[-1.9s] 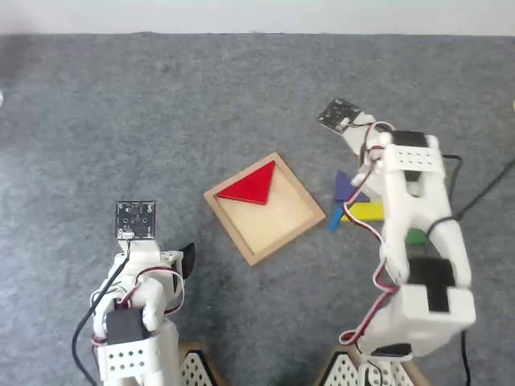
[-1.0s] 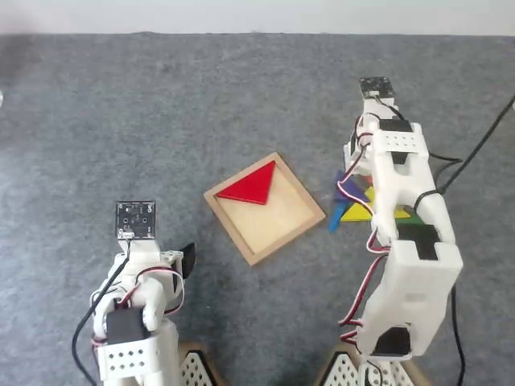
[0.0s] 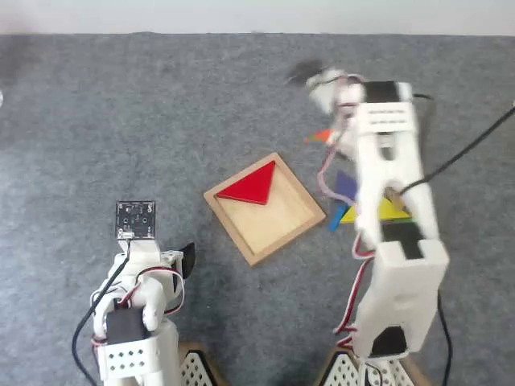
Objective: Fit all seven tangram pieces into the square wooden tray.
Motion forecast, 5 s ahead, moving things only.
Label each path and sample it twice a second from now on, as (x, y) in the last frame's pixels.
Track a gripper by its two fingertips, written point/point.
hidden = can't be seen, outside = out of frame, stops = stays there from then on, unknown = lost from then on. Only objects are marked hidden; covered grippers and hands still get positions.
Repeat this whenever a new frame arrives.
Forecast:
orange triangle piece: (336, 138) (265, 192) (269, 210) (272, 208) (275, 206) (279, 208) (283, 212) (282, 209) (279, 204) hidden hidden
right gripper: (349, 129)/(335, 145) (262, 179)/(272, 197) (260, 197)/(275, 212) (268, 193)/(277, 211) (275, 190)/(279, 211) (281, 193)/(281, 214) (286, 197)/(284, 219) (286, 195)/(282, 216) (285, 189)/(279, 209) (284, 184)/(273, 200) (285, 182)/(268, 192)

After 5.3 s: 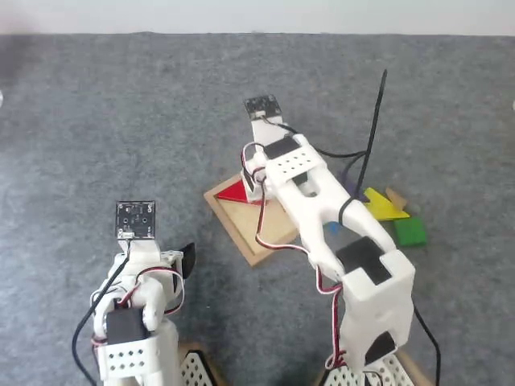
orange triangle piece: hidden hidden (283, 205) hidden hidden hidden (249, 197) (248, 197) (246, 198) (243, 200) (247, 202)
right gripper: (285, 180)/(265, 187) (290, 188)/(269, 195) (291, 194)/(270, 202) (279, 195)/(259, 204) (266, 195)/(247, 206) (267, 193)/(246, 204) (273, 191)/(254, 200) (275, 191)/(258, 198) (268, 193)/(254, 200) (261, 195)/(248, 202) (258, 202)/(247, 208)

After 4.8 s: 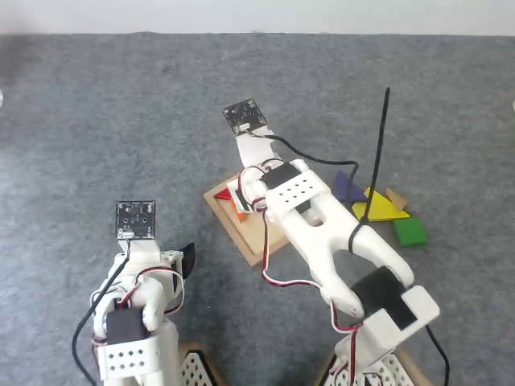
orange triangle piece: (244, 201) hidden hidden (276, 195) hidden hidden hidden hidden hidden hidden (283, 201)
right gripper: (260, 199)/(248, 205) (270, 199)/(259, 204) (284, 197)/(273, 202) (292, 197)/(282, 202) (271, 199)/(260, 205) (273, 196)/(262, 201) (276, 194)/(266, 199) (279, 193)/(269, 197) (281, 193)/(271, 197) stops

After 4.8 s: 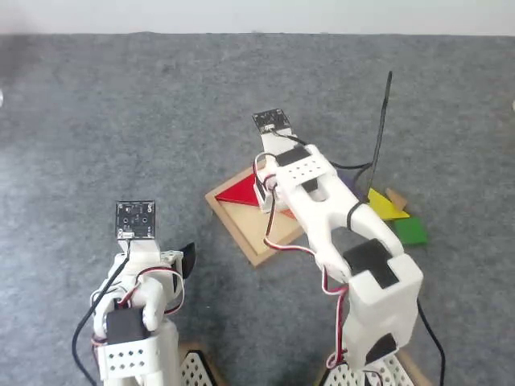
orange triangle piece: (283, 199) (283, 203) (258, 200) (248, 209) hidden hidden hidden hidden (295, 209) (291, 200) (287, 195)
square wooden tray: (266, 209) (266, 209) (264, 208) (263, 207) (263, 207) (263, 207) (264, 207) (270, 205) (275, 203) (275, 192) (275, 192)
red triangle piece: (252, 189) (251, 189) (249, 188) hidden hidden hidden (252, 186) (259, 183) (266, 181) (269, 170) (269, 170)
right gripper: (284, 196)/(274, 200) (286, 192)/(274, 196) (267, 194)/(248, 205) (259, 199)/(237, 212) (251, 207)/(233, 219) (239, 216)/(225, 226) (242, 219)/(230, 228) (267, 213)/(254, 221) (292, 207)/(278, 214) (297, 194)/(282, 201) (296, 191)/(286, 203)

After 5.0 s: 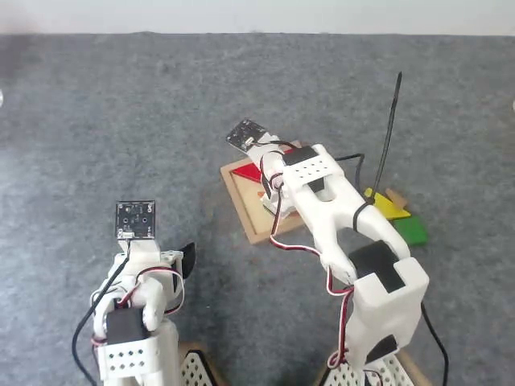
orange triangle piece: (287, 195) (295, 199) (275, 184) (299, 185) hidden hidden hidden (296, 182) stops
right gripper: (296, 191)/(286, 203) (302, 187)/(284, 196) (292, 179)/(280, 194) (290, 174)/(303, 188) (294, 166)/(306, 183) (296, 168)/(303, 185) (299, 169)/(300, 187) (301, 170)/(297, 190) (304, 171)/(295, 190) (306, 173)/(292, 190) (309, 175)/(290, 190)

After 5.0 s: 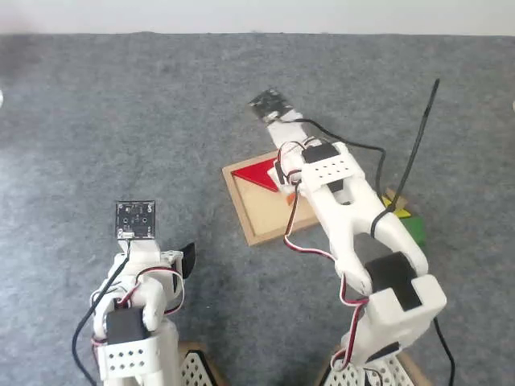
right gripper: (309, 175)/(290, 190) (306, 175)/(286, 188) (302, 176)/(283, 186) (299, 177)/(279, 184) (303, 173)/(284, 180) (307, 168)/(287, 174) (305, 171)/(284, 177) (302, 177)/(279, 180) (300, 179)/(278, 177) (300, 182)/(279, 180) (304, 183)/(284, 180)

